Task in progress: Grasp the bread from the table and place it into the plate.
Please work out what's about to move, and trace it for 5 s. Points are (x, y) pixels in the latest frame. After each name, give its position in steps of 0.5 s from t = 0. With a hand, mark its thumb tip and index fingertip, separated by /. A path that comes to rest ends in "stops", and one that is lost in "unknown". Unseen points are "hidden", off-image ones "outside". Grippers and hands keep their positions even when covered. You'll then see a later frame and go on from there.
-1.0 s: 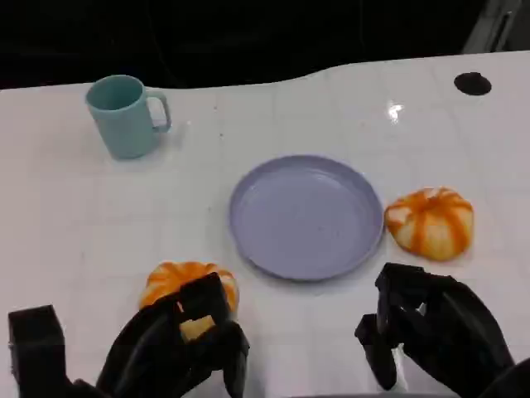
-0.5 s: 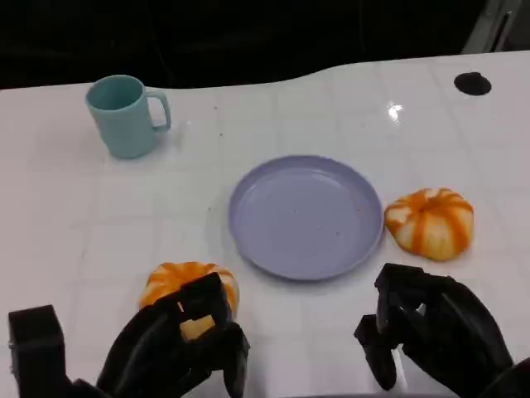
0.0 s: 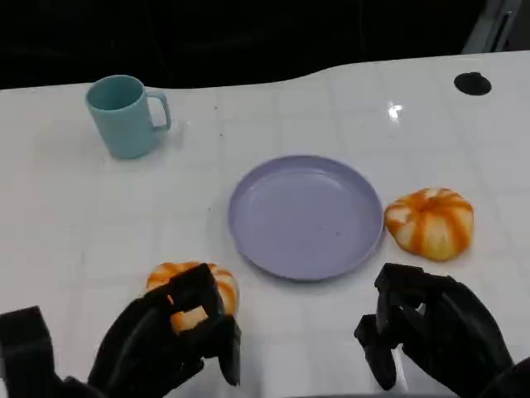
orange-striped round bread: (190, 303) (190, 303) (190, 303) (190, 303) (191, 302) (193, 299) (194, 295) (181, 251) (210, 213) (263, 177) (285, 189)
left black robot hand: (233, 382)/(219, 319) (222, 318)/(248, 250) (196, 342)/(226, 247) (183, 344)/(217, 250) (178, 338)/(211, 264) (180, 333)/(207, 270) (187, 328)/(204, 269) (175, 288)/(185, 226) (201, 255)/(214, 191) (250, 216)/(269, 154) (260, 224)/(287, 164)

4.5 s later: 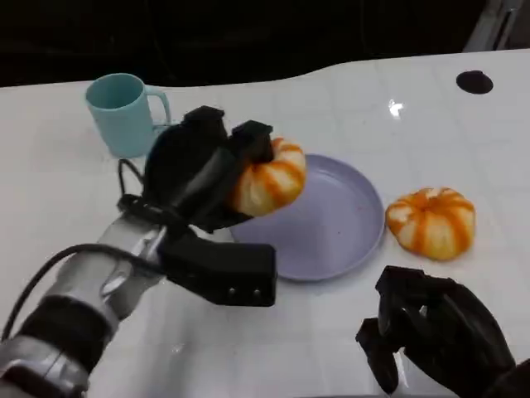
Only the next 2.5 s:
orange-striped round bread: (263, 177) (285, 189) (308, 201) stops
left black robot hand: (250, 216)/(269, 154) (260, 224)/(287, 164) (269, 232)/(304, 174) (273, 247)/(299, 170) (268, 257)/(292, 215) (254, 333)/(253, 282)

